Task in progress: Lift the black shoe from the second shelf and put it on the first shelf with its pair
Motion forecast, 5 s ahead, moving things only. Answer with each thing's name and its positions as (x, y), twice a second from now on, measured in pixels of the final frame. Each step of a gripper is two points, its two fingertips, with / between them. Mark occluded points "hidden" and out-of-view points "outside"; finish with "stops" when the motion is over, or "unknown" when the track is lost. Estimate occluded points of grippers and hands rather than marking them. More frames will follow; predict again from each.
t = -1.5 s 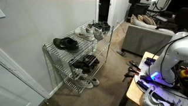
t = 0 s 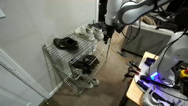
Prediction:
gripper: (110, 38)/(106, 43) (103, 40)/(97, 44) (102, 40)/(97, 44) (102, 41)/(96, 46) (103, 53)/(97, 59) (101, 61)/(95, 66) (98, 60)/(93, 65) (98, 60)/(92, 65) (96, 64)/(89, 67) (95, 64)/(88, 66) (94, 67)/(88, 69)

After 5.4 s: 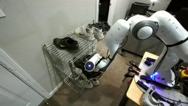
black sneaker: (83, 66) (85, 65) (88, 63) (90, 61) hidden (103, 50) (106, 41) (99, 43) (95, 44) (93, 44) (91, 42)
gripper: (92, 68)/(89, 69) (90, 69)/(90, 69) (91, 69)/(90, 70) (97, 65)/(96, 65) (106, 61)/(106, 62) (111, 60)/(111, 60) (117, 51)/(117, 52) (112, 44)/(111, 45) (108, 43)/(107, 43) (108, 44)/(107, 45) (105, 39)/(104, 40)

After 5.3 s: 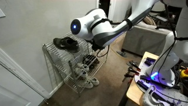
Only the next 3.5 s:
black sneaker: (90, 41) (86, 38) (81, 38) (78, 40) stops
gripper: (101, 38)/(101, 38) (94, 34)/(93, 35) (87, 36)/(87, 37) (85, 37)/(85, 38) (84, 36)/(84, 37) (85, 36)/(83, 38) (85, 34)/(79, 38) (89, 32)/(81, 37)

